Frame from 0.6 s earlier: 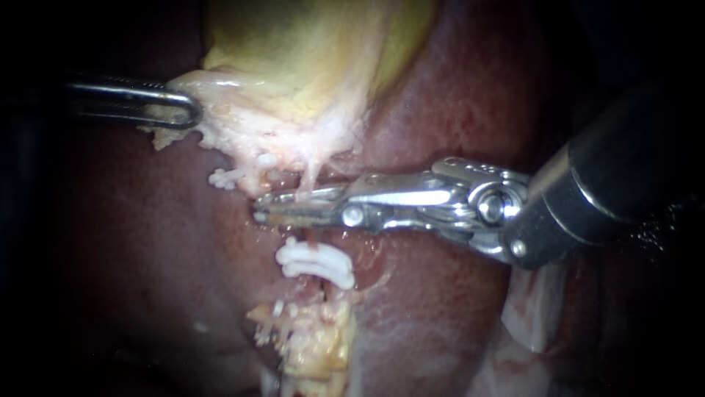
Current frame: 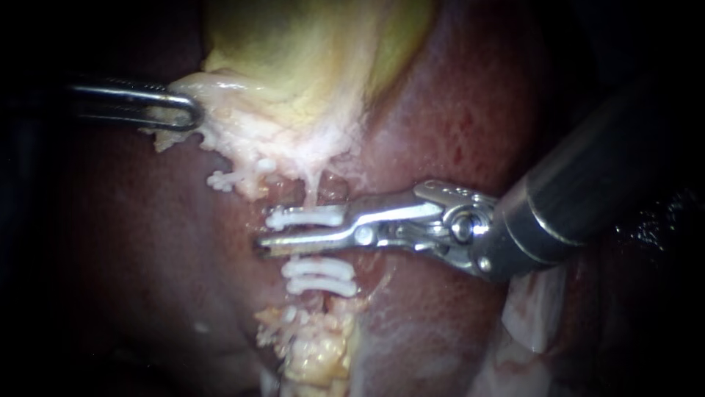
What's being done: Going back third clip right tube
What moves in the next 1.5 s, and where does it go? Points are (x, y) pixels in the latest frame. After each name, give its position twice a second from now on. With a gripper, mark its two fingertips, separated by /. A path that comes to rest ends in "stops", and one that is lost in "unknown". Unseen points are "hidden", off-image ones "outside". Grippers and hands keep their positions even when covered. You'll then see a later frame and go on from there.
white surgical clip: (305, 217) (318, 191) (318, 194) (324, 195)
right gripper: (270, 211)/(257, 244) (304, 180)/(297, 208) (371, 179)/(363, 241) (413, 173)/(411, 246)

